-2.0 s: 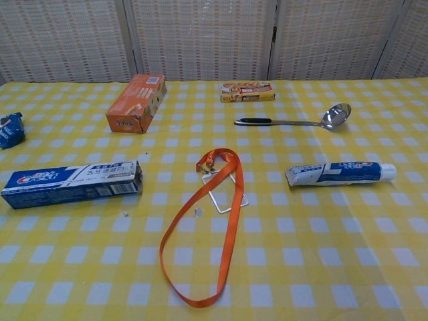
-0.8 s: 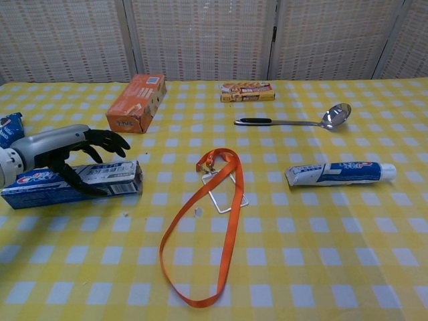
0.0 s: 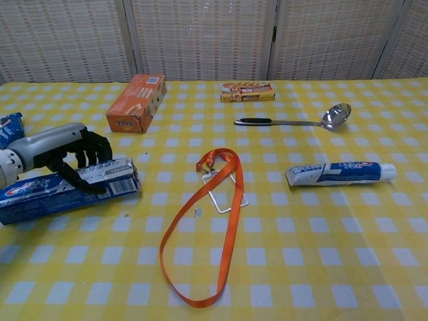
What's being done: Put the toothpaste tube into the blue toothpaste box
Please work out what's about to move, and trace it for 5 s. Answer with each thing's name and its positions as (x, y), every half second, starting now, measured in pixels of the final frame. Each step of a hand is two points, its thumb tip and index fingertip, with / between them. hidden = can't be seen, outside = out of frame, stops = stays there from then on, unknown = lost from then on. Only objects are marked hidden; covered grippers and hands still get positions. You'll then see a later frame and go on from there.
blue toothpaste box: (68, 191) (68, 181) (72, 177) (60, 171) (56, 171) (49, 169) (46, 165) (47, 163) (55, 161) (75, 155) (89, 146)
blue and white toothpaste tube: (340, 174) (340, 174) (340, 174) (340, 174) (340, 174) (338, 176) (347, 163) (326, 125) (298, 60) (249, 25) (213, 24)
left robot hand: (106, 191)/(110, 165) (108, 183)/(114, 151) (105, 177)/(111, 140) (92, 169)/(99, 132) (88, 169)/(94, 131) (81, 166)/(88, 128) (79, 163)/(86, 125) (81, 159)/(87, 121) (89, 155)/(95, 117) (107, 147)/(111, 107) (120, 134)/(121, 92)
right robot hand: outside outside (387, 166)/(360, 130) (340, 170)/(322, 147) (332, 182)/(315, 161) (322, 185)/(312, 169) (327, 170)/(320, 154) (318, 129)/(319, 93) (304, 51)/(323, 6) (267, 0)/(284, 0) (222, 0)/(236, 0)

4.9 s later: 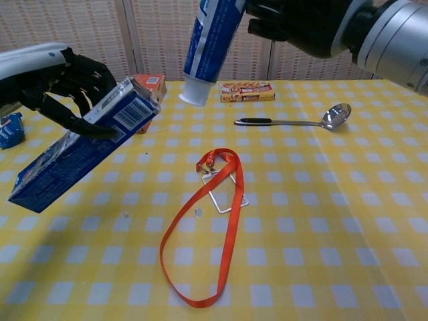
blue toothpaste box: (86, 145) (103, 149) (114, 148) (115, 153) (120, 143) (117, 129) (107, 111) (103, 101) (107, 93) (115, 85) (86, 89)
blue and white toothpaste tube: (218, 25) (196, 18) (186, 20) (193, 17) (189, 21) (193, 18) (203, 13) (196, 21) (166, 34) hidden hidden
left robot hand: (116, 133)/(117, 92) (134, 137)/(134, 93) (146, 136)/(147, 92) (147, 140)/(147, 95) (152, 127)/(149, 84) (150, 109)/(144, 69) (142, 89)/(133, 52) (138, 77)/(126, 40) (137, 72)/(126, 33) (133, 58)/(118, 18) (106, 65)/(90, 22)
right robot hand: (227, 0)/(241, 0) (204, 0)/(217, 0) (187, 0)/(199, 0) (191, 0)/(202, 0) (188, 0)/(198, 0) (199, 0)/(202, 0) (228, 0)/(221, 0) (230, 2)/(221, 1) (185, 9)/(188, 6) (196, 2)/(177, 1) (253, 0)/(236, 0)

